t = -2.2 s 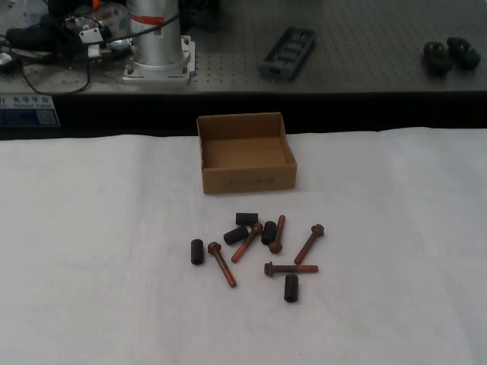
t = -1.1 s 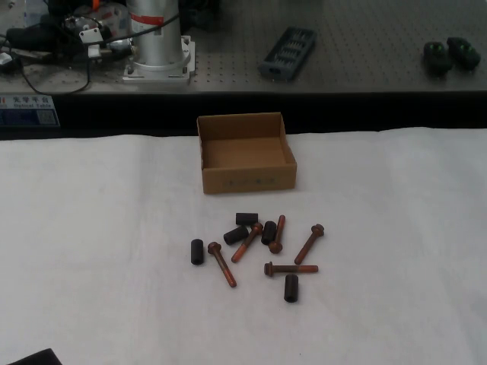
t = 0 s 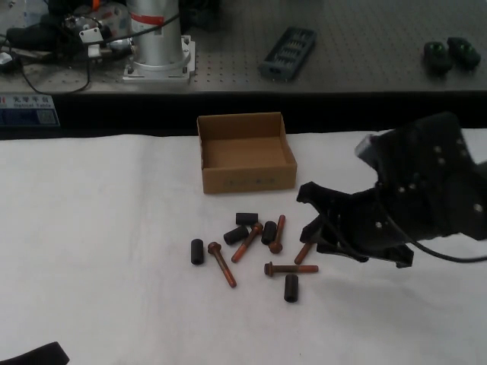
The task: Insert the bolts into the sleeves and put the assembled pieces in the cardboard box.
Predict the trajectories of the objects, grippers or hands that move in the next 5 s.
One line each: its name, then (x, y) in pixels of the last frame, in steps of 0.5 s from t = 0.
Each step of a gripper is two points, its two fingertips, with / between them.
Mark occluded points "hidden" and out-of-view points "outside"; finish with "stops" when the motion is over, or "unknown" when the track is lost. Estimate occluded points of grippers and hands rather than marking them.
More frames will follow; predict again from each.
copper-coloured bolt: (310, 243) (310, 243) (310, 243) (310, 243) (310, 243) (310, 243) (311, 244) (323, 250) (366, 273) (409, 296) (448, 311)
left gripper: (63, 352)/(46, 363) (63, 352)/(46, 363) (56, 348)/(38, 363) (55, 346)/(37, 363) (51, 344)/(32, 363) (47, 344)/(29, 363) (46, 348)/(27, 363) (50, 344)/(31, 361) (69, 329)/(50, 347) (88, 314)/(69, 332) (140, 276)/(120, 291)
right gripper: (303, 238)/(320, 249) (282, 202)/(298, 214) (304, 225)/(320, 233) (301, 234)/(318, 246) (304, 235)/(322, 246) (306, 236)/(325, 246) (306, 236)/(323, 246) (318, 242)/(326, 248) (359, 257)/(363, 265) (399, 271)/(399, 282) (436, 281)/(433, 293)

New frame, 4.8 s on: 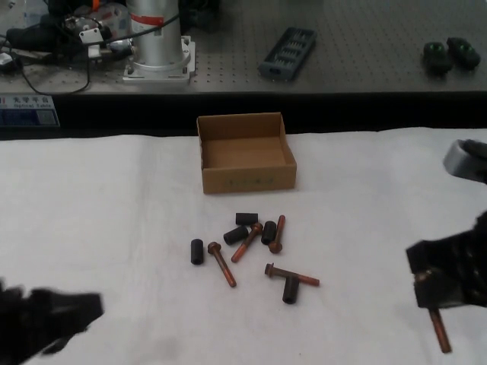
copper-coloured bolt: (435, 310) (468, 312) (460, 318) (457, 310) (457, 310) (457, 310) (454, 304) (421, 264) (350, 186) (320, 148) (316, 137)
black sleeve: (197, 252) (197, 252) (197, 252) (197, 252) (197, 252) (197, 252) (198, 252) hidden (266, 219) (274, 209) (288, 194)
copper-coloured bolt: (221, 263) (221, 263) (221, 263) (221, 263) (221, 263) (221, 263) (230, 264) (242, 265) stops
left gripper: (100, 305)/(80, 323) (199, 233)/(180, 243) (204, 239)/(186, 246) (205, 250)/(191, 259) (204, 251)/(188, 259) (203, 257)/(188, 262) (220, 257)/(210, 264) (250, 250)/(246, 261) (264, 233)/(260, 244) (278, 218)/(275, 229) (292, 203)/(289, 214)
right gripper: (424, 280)/(421, 293) (454, 283)/(452, 294) (447, 289)/(444, 300) (444, 282)/(441, 293) (444, 282)/(441, 293) (444, 282)/(441, 293) (442, 277)/(438, 287) (411, 240)/(408, 246) (345, 170)/(343, 167) (316, 134)/(315, 127) (314, 121)/(312, 113)

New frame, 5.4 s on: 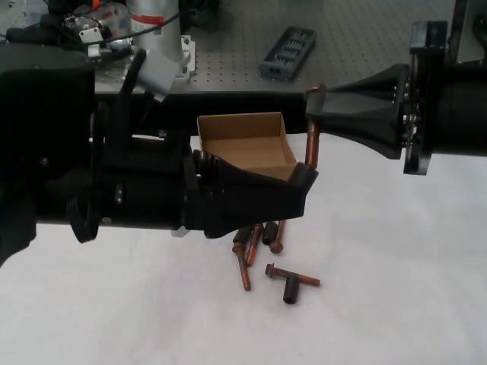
copper-coloured bolt: (314, 128) (312, 121) (311, 113) (311, 104) (311, 95) (306, 103) (287, 113) (266, 120) (247, 121) (243, 132) (240, 158)
black sleeve: (300, 181) (300, 171) (299, 159) (298, 147) (297, 134) (296, 124) (287, 108) (271, 103) (252, 108) (247, 125) (240, 156)
left gripper: (304, 192)/(301, 202) (304, 182)/(302, 192) (303, 170)/(303, 180) (302, 157)/(302, 166) (302, 143)/(302, 152) (302, 134)/(303, 142) (292, 119)/(294, 126) (275, 115)/(277, 122) (255, 117)/(256, 123) (247, 120)/(247, 128) (241, 124)/(243, 137)
right gripper: (311, 110)/(310, 103) (310, 104)/(309, 97) (311, 98)/(309, 90) (312, 91)/(309, 83) (313, 84)/(310, 76) (309, 91)/(307, 83) (306, 115)/(298, 100) (327, 132)/(316, 111) (376, 151)/(370, 140) (399, 163)/(396, 157) (399, 163)/(396, 158)

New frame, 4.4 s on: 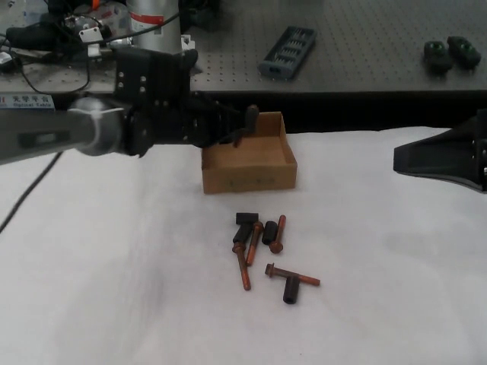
copper-coloured bolt: (245, 125) (237, 157) (251, 160) (263, 163) (270, 165) stops
black sleeve: (250, 118) (237, 155) (252, 158) (265, 161) (273, 163) stops
left gripper: (248, 118)/(248, 125) (241, 126)/(243, 137) (241, 114)/(239, 138) (205, 134)/(199, 170) (159, 233)/(140, 260) (131, 300)/(104, 321) (130, 296)/(103, 318) (132, 290)/(103, 313) (135, 277)/(105, 303) stops
right gripper: (399, 163)/(396, 157) (399, 163)/(396, 157) (399, 166)/(396, 161) (407, 219)/(404, 214) (414, 246)/(412, 242) (417, 248)/(415, 247) (375, 242)/(381, 252) (305, 261)/(320, 279) (282, 276)/(292, 295) (281, 273)/(291, 294) (278, 269)/(287, 292)

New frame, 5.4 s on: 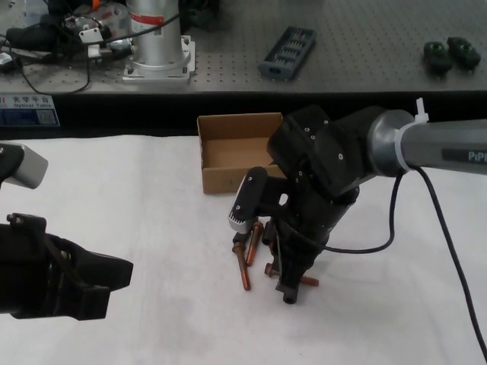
copper-coloured bolt: (291, 276) (291, 277) (291, 278) (312, 227) (363, 212) (440, 243) hidden (485, 268) (484, 269) (482, 269) (478, 267)
black sleeve: (291, 290) (299, 294) (314, 300) (319, 304) (322, 306) (322, 306) (322, 306) (322, 306) (322, 306) hidden hidden
left gripper: (129, 275)/(106, 303) (129, 275)/(106, 303) (129, 275)/(106, 303) (131, 275)/(104, 308) (171, 291)/(149, 323) (260, 314)/(249, 337) (308, 294)/(284, 306) (324, 313)/(305, 317) (327, 314)/(308, 319) (326, 316)/(311, 322) (306, 302)/(290, 306)
right gripper: (277, 268)/(285, 291) (273, 272)/(279, 300) (272, 278)/(275, 308) (294, 226)/(298, 259) (344, 209)/(352, 245) (418, 238)/(431, 278) outside outside outside outside outside

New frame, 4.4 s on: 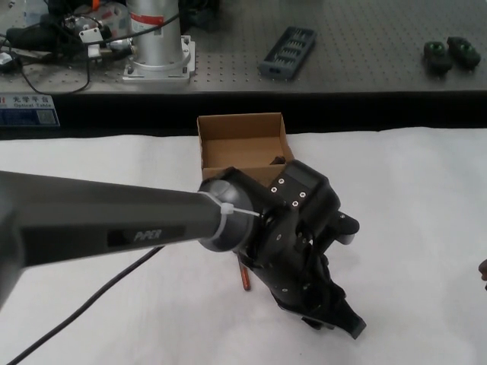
copper-coloured bolt: (483, 269) (479, 267) (474, 265) (385, 226) (303, 166) (286, 140) (287, 132) (289, 123) (290, 120) (289, 121) (284, 125)
black sleeve: hidden hidden hidden (279, 252) (280, 230) (280, 201) (279, 183) (279, 169) (279, 165) (279, 159) (280, 142)
left gripper: (330, 319)/(316, 325) (310, 305)/(294, 309) (290, 290)/(273, 294) (283, 269)/(274, 276) (286, 238)/(284, 247) (287, 209)/(285, 218) (286, 191)/(286, 199) (286, 176)/(286, 184) (286, 171)/(287, 179) (286, 166)/(287, 174) (287, 151)/(288, 159)
right gripper: outside outside (460, 247)/(456, 261) (375, 208)/(370, 218) (294, 146)/(290, 153) (277, 119)/(274, 124) (280, 113)/(277, 115) (286, 108)/(283, 105) (288, 106)/(284, 102) (286, 107)/(283, 103) (284, 115)/(277, 109)

